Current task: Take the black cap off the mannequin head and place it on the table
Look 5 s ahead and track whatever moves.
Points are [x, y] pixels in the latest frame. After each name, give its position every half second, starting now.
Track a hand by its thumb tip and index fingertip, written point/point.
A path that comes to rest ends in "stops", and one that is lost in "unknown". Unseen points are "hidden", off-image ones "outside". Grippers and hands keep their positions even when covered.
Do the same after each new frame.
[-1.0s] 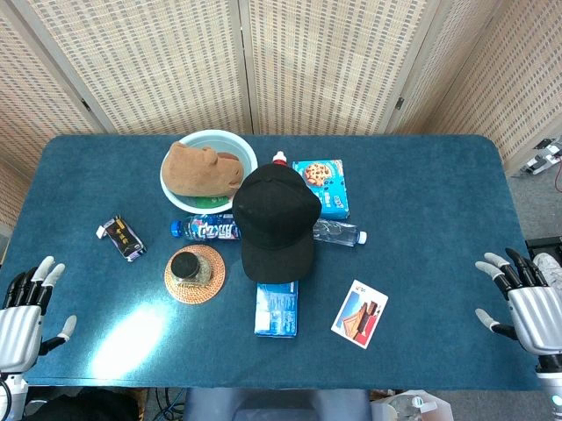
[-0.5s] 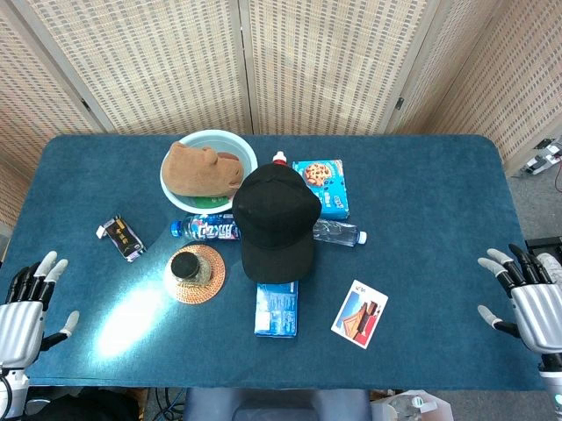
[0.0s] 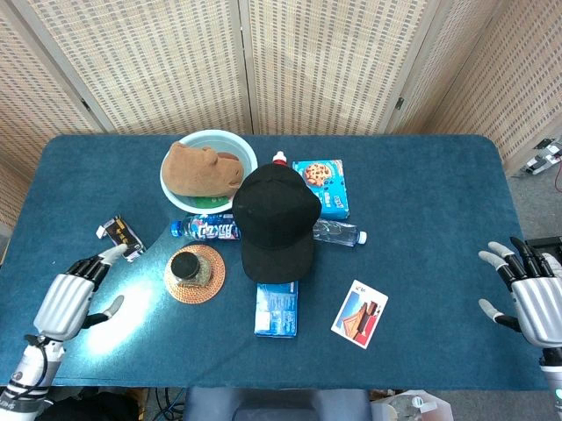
black baseball cap: [277, 223] [277, 223] [277, 223] [277, 223] [278, 221] [278, 220] [277, 218] [274, 219] [275, 216] [278, 200] [271, 170]
left robot hand: [121, 297]/[126, 246] [180, 295]/[196, 259] [220, 293]/[237, 266] [244, 288]/[261, 263] [260, 282]/[274, 259] [265, 279]/[277, 256] [263, 277]/[274, 253] [248, 270]/[261, 249] [247, 263]/[256, 243] [253, 237]/[258, 221] [246, 200]/[246, 189]
right robot hand: [480, 301]/[479, 253] [482, 302]/[481, 255] [486, 305]/[485, 258] [490, 306]/[491, 259] [495, 309]/[496, 261] [498, 309]/[500, 263] stops

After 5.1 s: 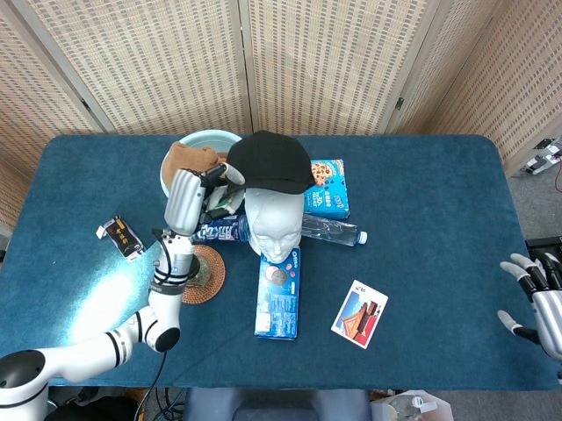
black baseball cap: [270, 163] [223, 139] [149, 147] [129, 190] [122, 216] [122, 227] [122, 239] [123, 248] [126, 252] [126, 256] [126, 258]
left robot hand: [243, 192]/[242, 182] [187, 167]/[186, 157] [116, 181]/[114, 172] [94, 218]/[93, 209] [100, 243]/[99, 234] [100, 261]/[102, 249] [97, 277]/[102, 262] [101, 290]/[109, 274] [105, 297]/[115, 275] [95, 303]/[103, 262] [79, 305]/[76, 245]
right robot hand: [499, 312]/[501, 264] [496, 311]/[497, 264] [489, 310]/[489, 262] [487, 310]/[486, 262] [488, 309]/[487, 262] [489, 309]/[488, 262] [488, 310]/[487, 263] [486, 310]/[485, 262] stops

